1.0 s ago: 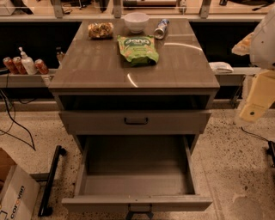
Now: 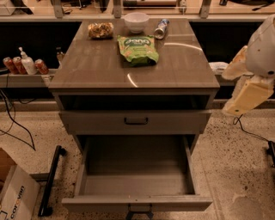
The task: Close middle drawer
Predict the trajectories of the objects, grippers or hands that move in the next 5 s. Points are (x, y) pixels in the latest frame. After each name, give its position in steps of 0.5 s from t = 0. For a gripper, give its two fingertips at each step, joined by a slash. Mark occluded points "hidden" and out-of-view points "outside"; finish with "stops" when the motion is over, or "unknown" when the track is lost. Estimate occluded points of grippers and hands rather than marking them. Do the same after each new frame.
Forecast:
robot gripper: (223, 76)/(224, 112) (212, 109)/(214, 134) (201, 142)/(203, 156) (192, 167)/(195, 174) (190, 177)/(192, 183) (183, 187)/(185, 192) (178, 195)/(180, 201) (174, 203)/(177, 208) (172, 209)/(174, 214) (171, 212)/(173, 216) (168, 210)/(171, 214)

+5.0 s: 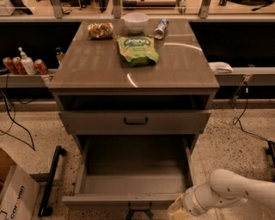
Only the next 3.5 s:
gray drawer with black handle: (137, 172) (137, 166) (137, 159) (137, 153) (137, 150) (137, 146) (137, 143) (137, 142)
robot gripper: (168, 210)/(171, 214) (168, 200)/(170, 204) (167, 190)/(169, 194) (167, 182)/(168, 186) (165, 175)/(167, 179) (164, 169)/(165, 172) (163, 167)/(164, 170) (162, 166)/(164, 170)

